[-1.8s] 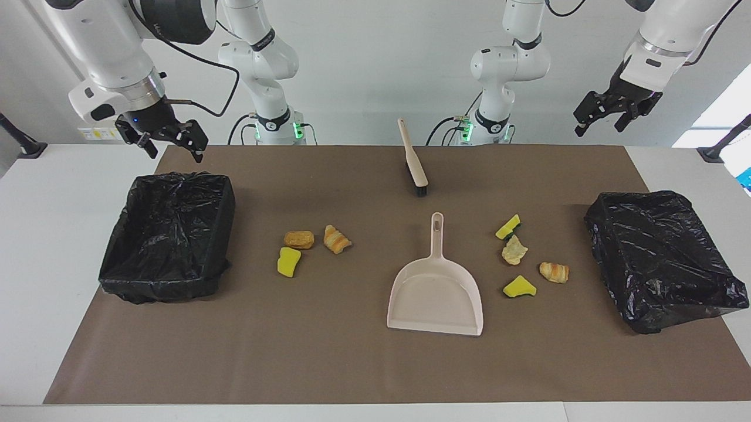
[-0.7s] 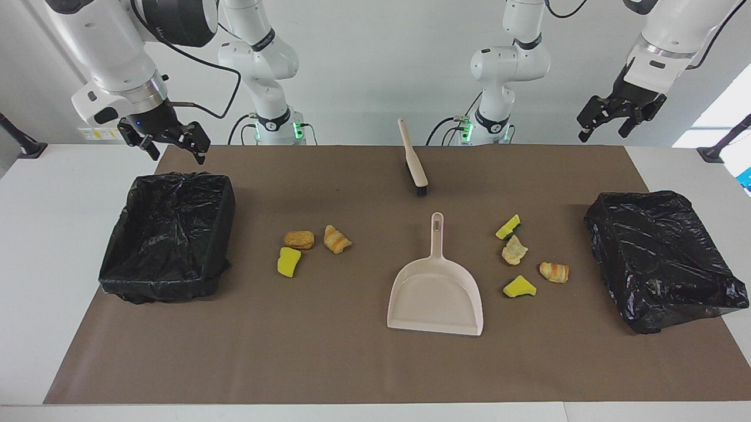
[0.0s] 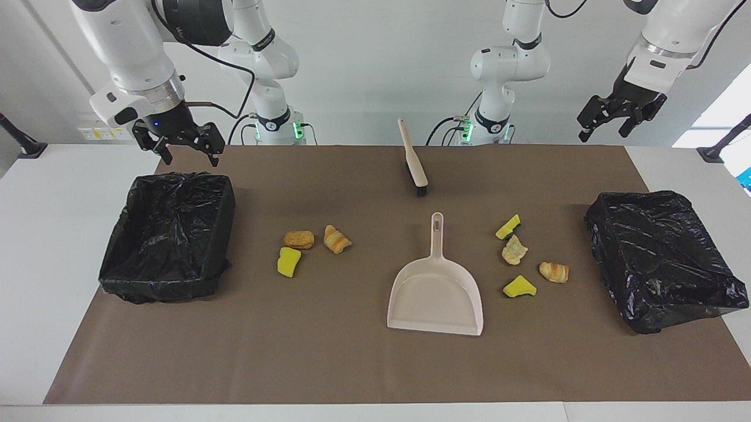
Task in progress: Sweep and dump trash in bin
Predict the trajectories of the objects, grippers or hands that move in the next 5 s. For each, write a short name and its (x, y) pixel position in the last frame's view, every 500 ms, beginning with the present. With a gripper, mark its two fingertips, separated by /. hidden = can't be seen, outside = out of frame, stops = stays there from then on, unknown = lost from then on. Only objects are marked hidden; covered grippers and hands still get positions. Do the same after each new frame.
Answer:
robot's left gripper: (585, 139)/(622, 134) (585, 139)/(622, 134) (585, 139)/(622, 134) (585, 139)/(622, 134) (571, 133)/(608, 129) (504, 130)/(538, 123) (438, 137)/(469, 129) (405, 138)/(433, 132) (399, 146)/(425, 141) (389, 136)/(414, 132) (392, 136)/(410, 133)
robot's right gripper: (171, 161)/(214, 164) (175, 162)/(218, 164) (175, 162)/(218, 164) (176, 162)/(219, 164) (177, 164)/(220, 166) (183, 172)/(226, 173) stops

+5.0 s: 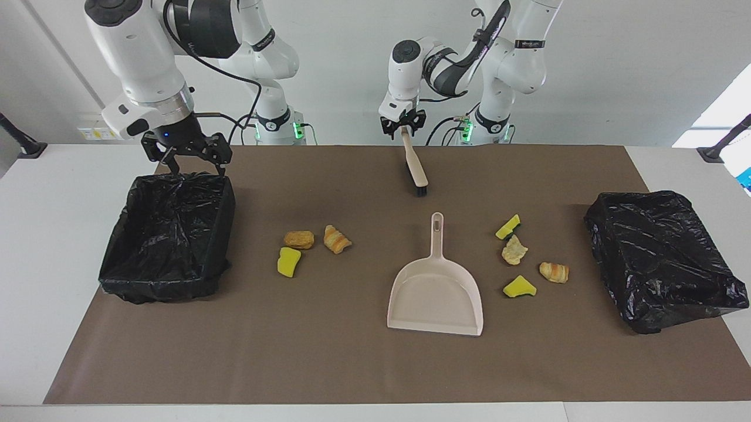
beige hand brush: (413, 158) (424, 166) (450, 173) (517, 180) (570, 203) (580, 227) (580, 233) (580, 233) (580, 235) (578, 237) (578, 243)
robot's left gripper: (392, 136)/(410, 133) (403, 140)/(410, 138) (424, 144)/(432, 142) (495, 147)/(503, 145) (541, 172)/(550, 170) (556, 195)/(564, 194) (557, 202)/(566, 200) (557, 202)/(565, 201) (557, 203)/(566, 202) (556, 206)/(565, 204) (553, 212)/(562, 211)
robot's right gripper: (178, 172)/(221, 173) (179, 172)/(221, 174) (198, 193)/(238, 192) (248, 238)/(285, 237) (324, 238)/(359, 242) (387, 232)/(421, 236) (429, 242)/(463, 242) (423, 251)/(456, 247) (424, 235)/(457, 233) (417, 224)/(449, 225) (414, 232)/(440, 234)

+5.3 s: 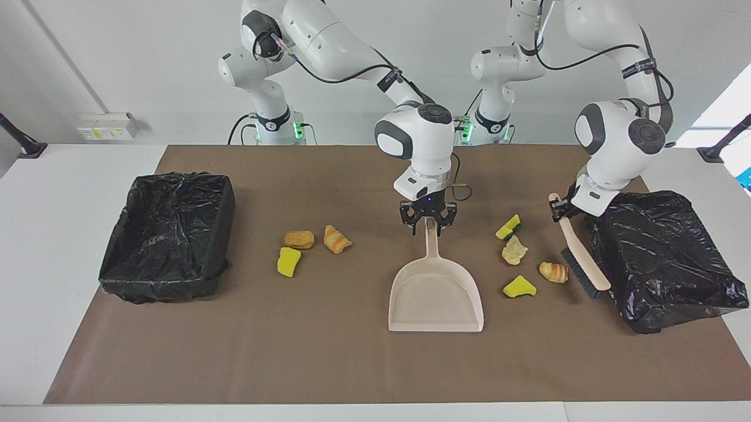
beige hand brush: (580, 249) (568, 253) (561, 254) (564, 254) (551, 254) (513, 240) (466, 228) (442, 217) (470, 207) (475, 196) (444, 197)
beige dustpan: (435, 287) (435, 289) (426, 288) (409, 285) (397, 258) (394, 254) (395, 250) stops
yellow and green sponge piece: (508, 226) (508, 226) (507, 226) (506, 225) (506, 225) (496, 224) (463, 216) (445, 214) (438, 220) (434, 224) (432, 224)
pale bread piece: (514, 250) (514, 250) (509, 248) (499, 245) (499, 245) (485, 242) (440, 229) (413, 222) (408, 221) stops
striped croissant piece: (554, 272) (550, 271) (537, 267) (518, 263) (518, 263) (493, 260) (448, 248) (420, 240) (416, 240) stops
yellow and green sponge piece: (519, 287) (519, 287) (519, 287) (519, 287) (519, 287) (501, 284) (463, 281) (452, 281) stops
robot's left gripper: (556, 218)/(564, 217) (551, 223)/(559, 221) (520, 216)/(528, 215) (536, 220)/(544, 219) (536, 222)/(544, 221) (495, 208)/(503, 208) (450, 195)/(458, 195) (422, 186)/(429, 186) (463, 179)/(469, 177) (442, 172)/(448, 168) (415, 170)/(422, 168)
robot's right gripper: (415, 234)/(438, 235) (420, 236)/(431, 236) (403, 235)/(415, 233) (363, 240)/(372, 233) (351, 240)/(354, 230) (347, 239)/(349, 230) stops

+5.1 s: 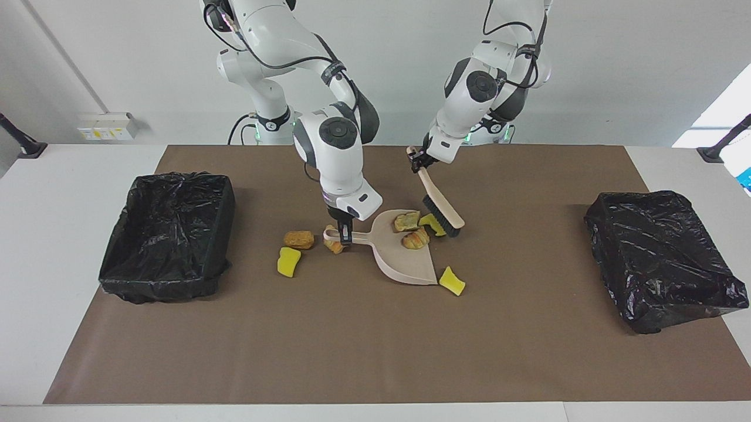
beige hand brush: (437, 197) (442, 198) (425, 205) (459, 219) (482, 244) (487, 261) (476, 254) (451, 235) (480, 222) (472, 218) (440, 213)
yellow and green sponge piece: (432, 224) (434, 224) (416, 228) (438, 240) (460, 267) (465, 281) (456, 265) (432, 235) (459, 244) (455, 249) (429, 245)
pale bread piece: (406, 220) (406, 220) (391, 226) (390, 227) stops
striped croissant piece: (414, 239) (414, 239) (402, 241) (399, 244) (399, 244) (399, 244) (399, 244) (398, 244) (398, 243) (395, 243) (388, 248)
yellow and green sponge piece: (452, 281) (452, 281) (452, 281) (452, 281) (451, 281) (448, 277) (438, 265) (420, 247) (416, 250) (413, 252) (409, 255)
robot's left gripper: (414, 170)/(421, 168) (422, 171)/(428, 169) (405, 177)/(412, 176) (451, 183)/(460, 184) (473, 209)/(481, 211) (490, 232)/(499, 234) (477, 214)/(486, 217) (446, 196)/(454, 198) (465, 193)/(472, 192) (464, 186)/(471, 185) (416, 186)/(423, 185)

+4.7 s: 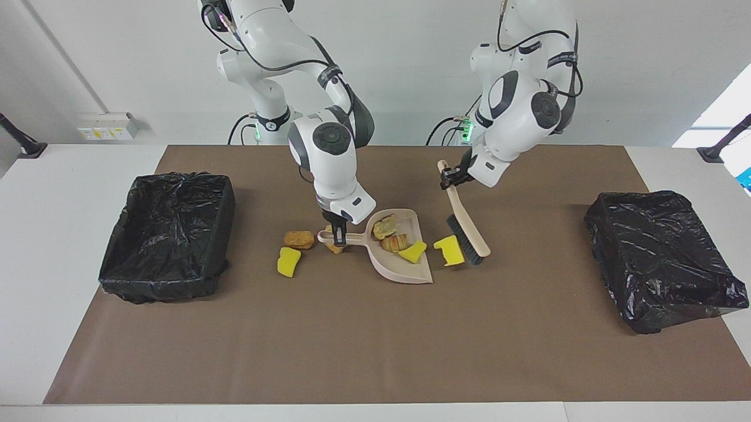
beige hand brush: (464, 218) (425, 210) (423, 200) (414, 187) (411, 180) (418, 174) (431, 164) (483, 178) (529, 199) (494, 200) (435, 195)
beige dustpan: (391, 244) (391, 244) (390, 245) (388, 245) (391, 244) (395, 244) (398, 244) (384, 245) (345, 249) (280, 250) (208, 233)
yellow and green sponge piece: (448, 250) (417, 243) (411, 231) (399, 223) (397, 219) (404, 221) (411, 223) (401, 223) (368, 226) (306, 225) (238, 212)
pale bread piece: (385, 226) (385, 231) (382, 232) (380, 232) (382, 231) (386, 231) (390, 230) (379, 229) (342, 231) (281, 229) (212, 213)
striped croissant piece: (394, 243) (384, 251) (382, 252) (380, 253) (384, 252) (388, 253) (391, 252) (378, 252) (338, 256) (273, 255) (202, 237)
yellow and green sponge piece: (412, 252) (407, 257) (406, 257) (406, 257) (409, 256) (412, 256) (416, 257) (403, 259) (364, 264) (298, 265) (227, 247)
robot's left gripper: (443, 187)/(450, 186) (409, 181)/(416, 180) (409, 168)/(416, 168) (413, 155)/(421, 156) (414, 146)/(421, 147) (426, 140)/(433, 142) (438, 129)/(446, 131) (480, 140)/(489, 141) (523, 160)/(532, 161) (485, 163)/(494, 163) (417, 164)/(425, 163)
robot's right gripper: (340, 245)/(340, 236) (340, 245)/(340, 236) (340, 246)/(339, 236) (336, 250)/(336, 240) (338, 251)/(338, 241) (344, 248)/(343, 239) (345, 246)/(346, 236) (330, 244)/(331, 234) (285, 243)/(288, 232) (218, 241)/(223, 229) (135, 221)/(141, 210)

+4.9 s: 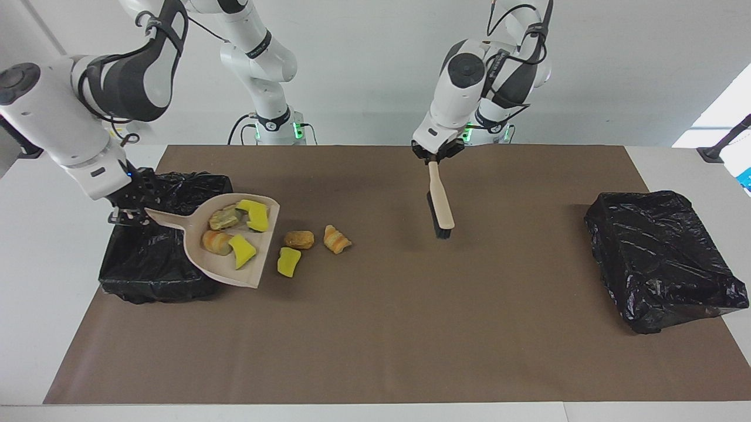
beige hand brush: (439, 195) (416, 196) (411, 195) stops
beige dustpan: (223, 237) (139, 215) (136, 204) (132, 196) (162, 205) (227, 238) (304, 273) (376, 294) (410, 300) stops
yellow and green sponge piece: (252, 215) (173, 201) (200, 217) (195, 214) hidden (192, 212) stops
pale bread piece: (227, 217) (146, 195) (183, 200) (202, 207) hidden (210, 210) stops
striped croissant piece: (217, 241) (135, 218) (170, 223) (191, 227) hidden (201, 229) stops
yellow and green sponge piece: (242, 251) (160, 229) (185, 237) (192, 241) hidden (195, 243) stops
robot's left gripper: (426, 162)/(435, 162) (405, 168)/(413, 167) (402, 168)/(410, 167) (402, 170)/(411, 170) (399, 174)/(424, 172) (434, 184)/(464, 179) (527, 179)/(558, 176) (556, 168)/(589, 164) (563, 156)/(598, 152) (564, 142)/(600, 137) (565, 142)/(601, 137)
robot's right gripper: (152, 225)/(158, 213) (64, 196)/(70, 184) (68, 178)/(74, 166) (41, 156)/(47, 144) (89, 166)/(97, 155) (168, 185)/(180, 177) (270, 218)/(283, 213) (355, 236)/(367, 234) (407, 248)/(419, 248) (402, 237)/(424, 238) (399, 195)/(426, 198)

